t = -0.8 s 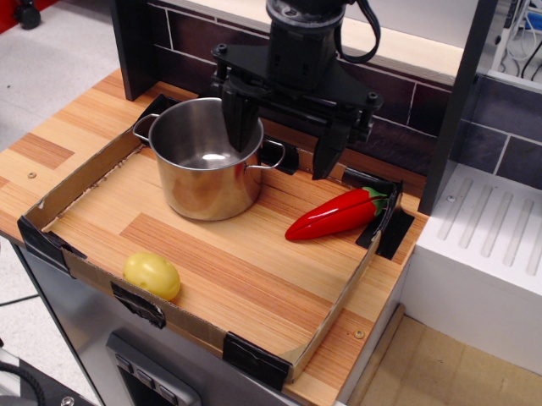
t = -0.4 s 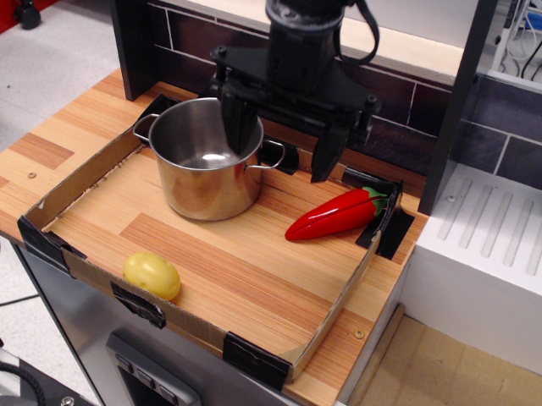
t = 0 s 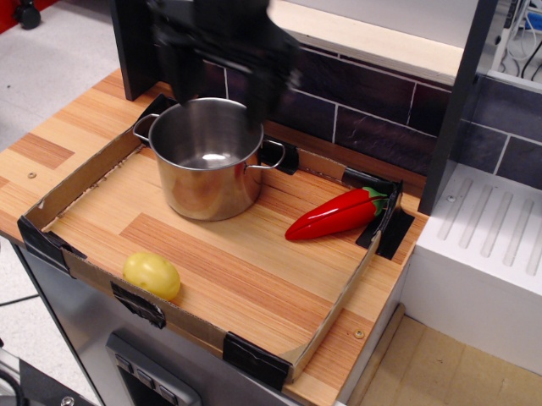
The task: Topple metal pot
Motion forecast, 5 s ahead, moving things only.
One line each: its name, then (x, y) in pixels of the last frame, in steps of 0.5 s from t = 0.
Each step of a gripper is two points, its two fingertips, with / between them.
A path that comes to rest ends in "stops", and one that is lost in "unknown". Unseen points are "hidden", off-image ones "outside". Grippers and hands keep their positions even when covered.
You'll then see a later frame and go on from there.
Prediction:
metal pot: (208, 160) (208, 160) (208, 160) (208, 160) (208, 160) (210, 161) (212, 153) (217, 151) (222, 174) (232, 213) (261, 226)
black robot gripper: (183, 103)/(255, 128) (167, 89)/(225, 118) (151, 75)/(196, 109) (154, 93)/(192, 126) (157, 117)/(190, 145) (170, 124)/(182, 134) (170, 116)/(178, 122) (171, 115)/(178, 121) (176, 138)/(183, 144) (189, 175)/(196, 181) (218, 193)/(224, 199)

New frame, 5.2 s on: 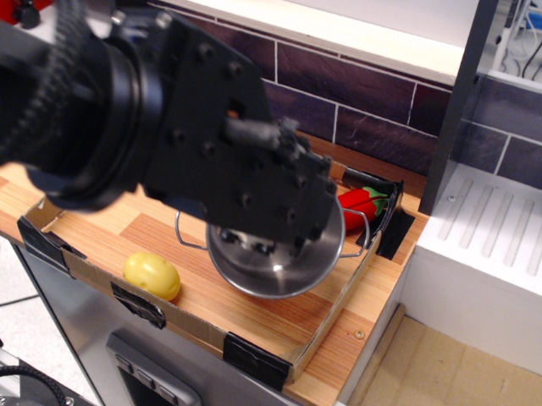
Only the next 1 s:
black robot gripper: (230, 200)/(237, 206) (221, 222)/(242, 239) (181, 220)/(243, 271)

